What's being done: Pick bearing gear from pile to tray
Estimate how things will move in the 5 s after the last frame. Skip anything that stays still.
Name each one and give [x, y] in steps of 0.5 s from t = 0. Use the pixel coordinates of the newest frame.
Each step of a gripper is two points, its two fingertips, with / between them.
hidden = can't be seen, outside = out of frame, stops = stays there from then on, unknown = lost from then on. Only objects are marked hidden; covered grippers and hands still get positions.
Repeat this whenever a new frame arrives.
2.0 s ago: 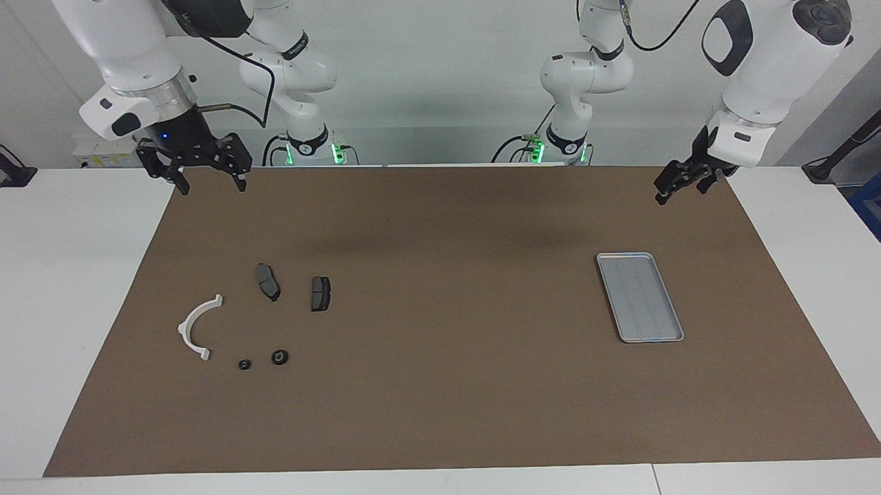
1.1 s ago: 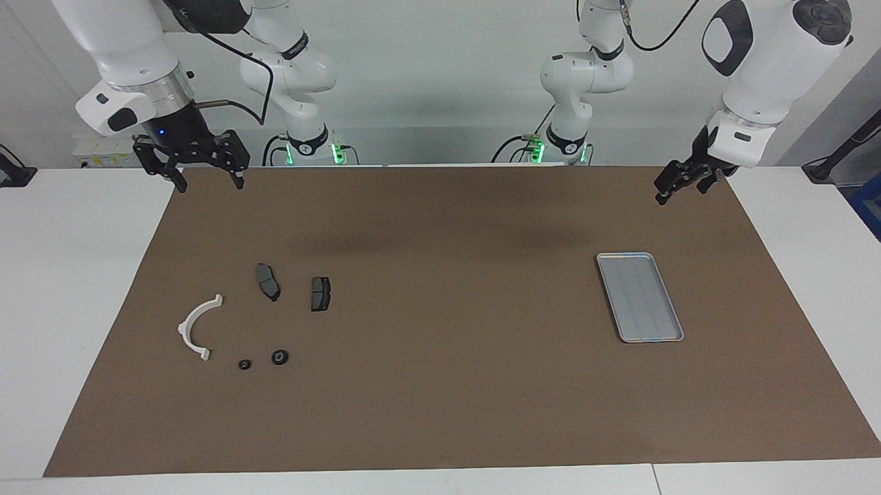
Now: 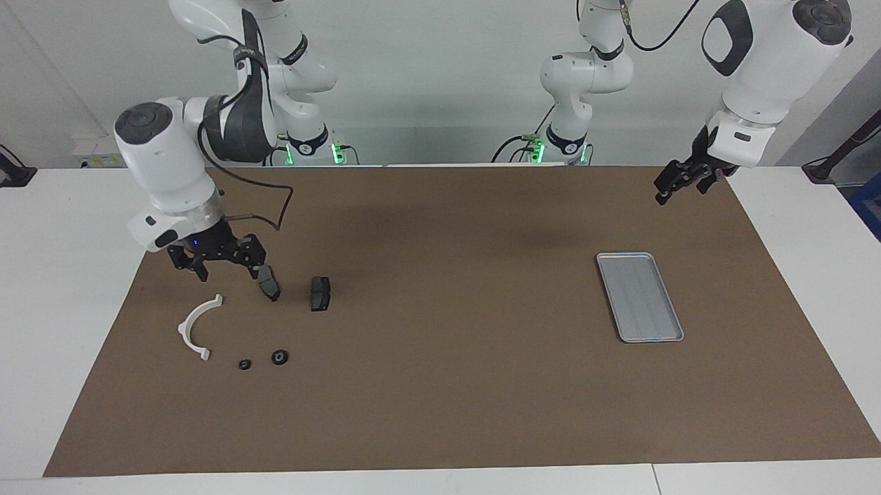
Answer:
robot's right gripper: [206, 275]/[253, 273] [231, 321]/[274, 318] [246, 341]/[287, 339] [254, 346]/[294, 346] [256, 351]/[296, 354] [265, 350]/[304, 353] [261, 352]/[300, 355] [260, 355]/[299, 359] [266, 358]/[293, 361] [268, 360]/[282, 362] [269, 349]/[284, 350]

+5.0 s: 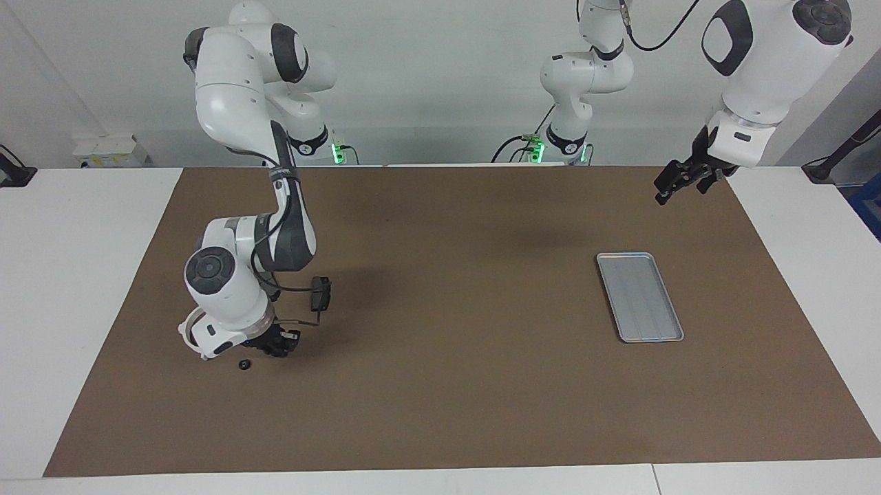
larger black bearing gear: [279, 351] [316, 277] [401, 250] [462, 243] [492, 275] [490, 290] stops
robot's right gripper: [269, 352]/[284, 353] [304, 278]/[321, 281] [405, 240]/[420, 246] [461, 239]/[474, 246] [483, 271]/[495, 278] [479, 290]/[491, 296] [479, 292]/[490, 298] [458, 280]/[489, 299] [386, 275]/[428, 289] [243, 306]/[293, 304] [214, 341]/[261, 336]

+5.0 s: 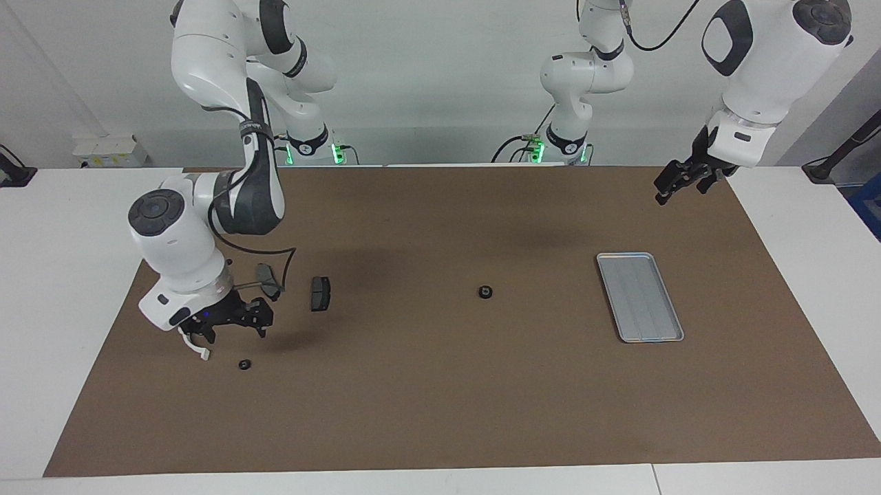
larger black bearing gear: [485, 292] [485, 292] [485, 292] [485, 292] [485, 292] [485, 292] [485, 292] [485, 292] [489, 293] [523, 290] [617, 272]
smaller black bearing gear: [244, 364] [244, 364] [244, 364] [244, 364] [244, 364] [244, 364] [243, 364] [240, 349] [252, 288] [286, 229] [372, 205]
robot's left gripper: [663, 201]/[702, 189] [663, 201]/[702, 189] [628, 208]/[666, 196] [514, 259]/[549, 244] [472, 293]/[504, 280] [470, 298]/[502, 285] [473, 298]/[499, 288] [475, 298]/[497, 289] [481, 297]/[493, 292] [532, 288]/[544, 283] [615, 273]/[628, 271]
robot's right gripper: [214, 339]/[261, 334] [212, 354]/[255, 350] [225, 358]/[266, 355] [228, 361]/[266, 358] [230, 362]/[260, 360] [231, 366]/[249, 365] [234, 366]/[245, 365] [235, 354]/[246, 353] [241, 287]/[253, 286] [284, 221]/[296, 222] [366, 199]/[377, 203]

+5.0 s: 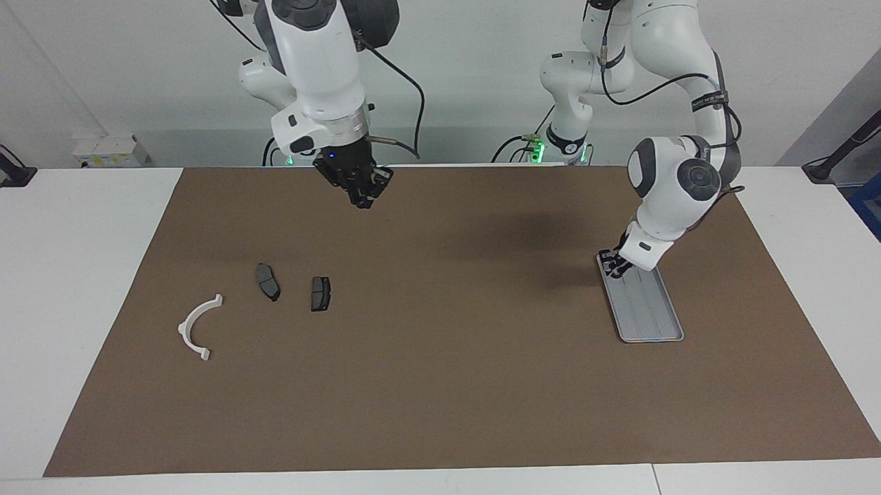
larger black bearing gear: [615, 272] [634, 274] stops
smaller black bearing gear: [363, 205] [446, 208] [472, 247] [482, 278] [481, 288] [479, 289] [479, 289] [479, 289] [479, 289] [479, 289] [492, 290]
robot's left gripper: [610, 273]/[623, 271] [633, 273]/[646, 272] [628, 272]/[640, 270] [627, 274]/[639, 272] [624, 275]/[641, 272] [606, 280]/[630, 275] [543, 280]/[562, 272] [474, 294]/[492, 285] [476, 298]/[492, 289] stops
robot's right gripper: [357, 201]/[368, 205] [445, 206]/[455, 210] [466, 244]/[474, 248] [478, 282]/[486, 286] [476, 287]/[484, 291] [464, 281]/[486, 293] [408, 263]/[448, 278] [263, 259]/[315, 257] [214, 258]/[268, 252] [211, 250]/[266, 244] [200, 215]/[256, 210]

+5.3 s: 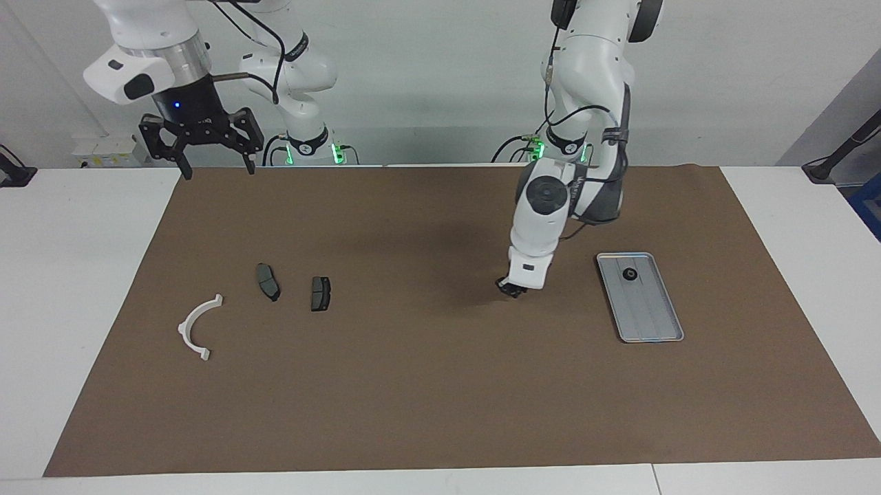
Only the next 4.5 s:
smaller black bearing gear: [513, 293] [626, 297] [633, 302] [640, 305] stops
robot's left gripper: [518, 297]/[526, 293] [646, 300]/[654, 297] [641, 308]/[650, 305] [641, 308]/[649, 306] [640, 309]/[648, 307] [634, 309]/[663, 300] [652, 251]/[687, 240] [654, 205]/[692, 195] [654, 207]/[692, 197] [662, 213]/[702, 206]
robot's right gripper: [191, 174]/[249, 170] [198, 156]/[255, 150] [203, 186]/[256, 181] stops

